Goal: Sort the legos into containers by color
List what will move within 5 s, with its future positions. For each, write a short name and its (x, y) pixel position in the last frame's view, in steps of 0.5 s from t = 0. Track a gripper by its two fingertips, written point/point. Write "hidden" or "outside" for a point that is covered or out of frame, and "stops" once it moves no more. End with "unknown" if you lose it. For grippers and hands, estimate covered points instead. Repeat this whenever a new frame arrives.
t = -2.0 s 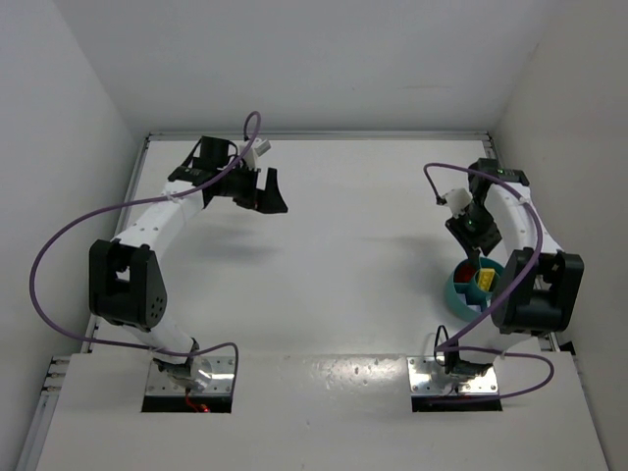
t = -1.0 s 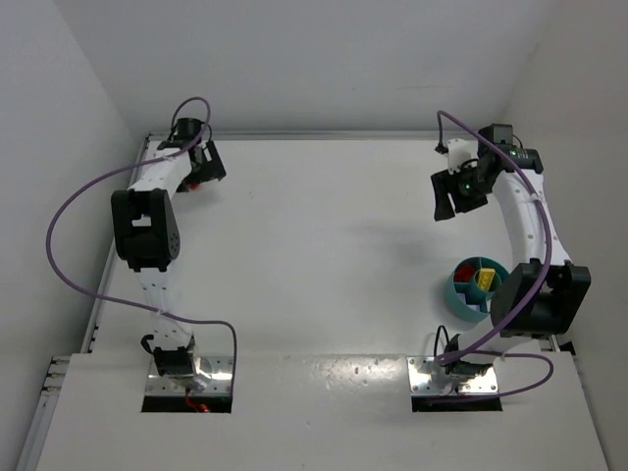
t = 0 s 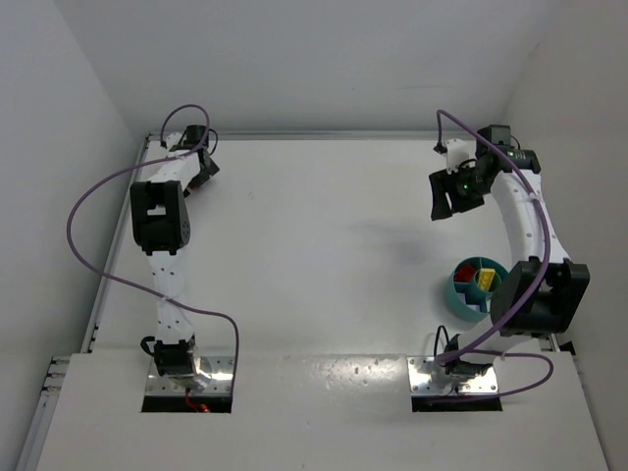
long red lego brick: (189, 181) (198, 185) (228, 195) (324, 222) (358, 247) (367, 241) (379, 246) (416, 248) (447, 251) (468, 257) (471, 266)
robot's left gripper: (185, 194)/(205, 178) (188, 189)/(199, 181) (223, 197)/(233, 196) (319, 227)/(323, 237) (349, 246)/(352, 257) (358, 237)/(361, 249) (361, 243)/(364, 254) (343, 226)/(358, 256) (317, 210)/(336, 236) stops
robot's right gripper: (433, 217)/(451, 210) (430, 219)/(446, 213) (411, 233)/(424, 227) (388, 234)/(396, 233) (374, 236)/(381, 241) (368, 241)/(375, 248) (369, 244)/(370, 245) (393, 248)/(396, 248) (466, 250)/(470, 246) (477, 254)/(481, 250) (473, 264)/(477, 261)

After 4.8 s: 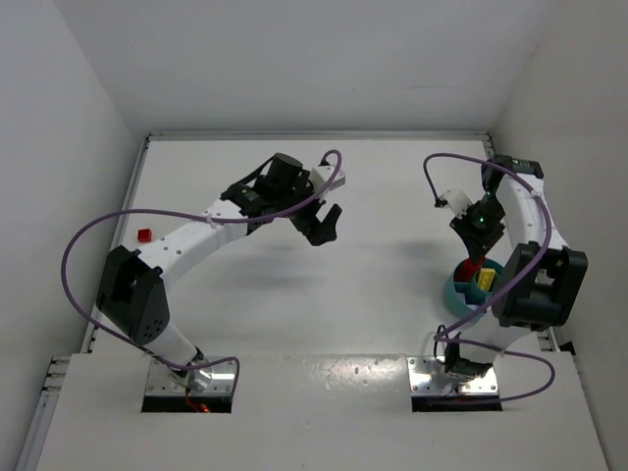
small square red lego brick: (144, 235) (144, 235) (144, 235) hidden (144, 235) (144, 235) (144, 234) (150, 233) (203, 224) hidden hidden
robot's left gripper: (317, 211)/(336, 236) (318, 212)/(336, 237) (308, 205)/(329, 226) (209, 182)/(242, 188) (134, 210)/(162, 208) (138, 223)/(166, 218) (137, 235)/(161, 229) (143, 236)/(156, 233) (202, 222)/(211, 222) (332, 229)/(338, 238) (375, 257)/(379, 269)
robot's right gripper: (476, 261)/(479, 257) (469, 267)/(472, 264) (471, 252)/(481, 242) (466, 213)/(478, 202) (440, 231)/(458, 218) (437, 230)/(457, 217) (436, 230)/(456, 218) (435, 228)/(454, 216) (413, 230)/(428, 227) (396, 230)/(404, 237) (391, 244)/(396, 254)

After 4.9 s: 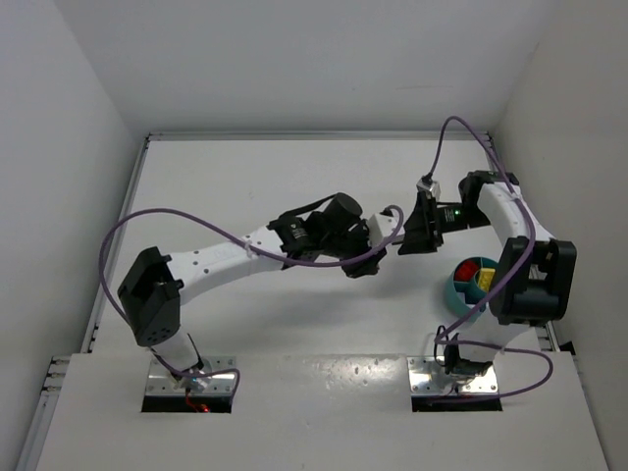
small square red lego brick: hidden hidden hidden hidden (456, 235) (479, 253) (469, 260) (469, 267) stops
robot's left gripper: (373, 258)/(376, 269) (390, 245)/(394, 257) (387, 243)/(392, 255) (312, 195)/(335, 215) (286, 197)/(310, 213) (286, 199)/(309, 215) (289, 203)/(311, 218) stops
robot's right gripper: (392, 242)/(397, 252) (385, 248)/(389, 256) (384, 251)/(386, 254) (398, 244)/(401, 245) (462, 238)/(467, 233) (483, 258)/(487, 252) (472, 262)/(475, 256) (466, 273)/(469, 267) (468, 276)/(470, 270) (468, 270)/(473, 261) (469, 254)/(475, 244)

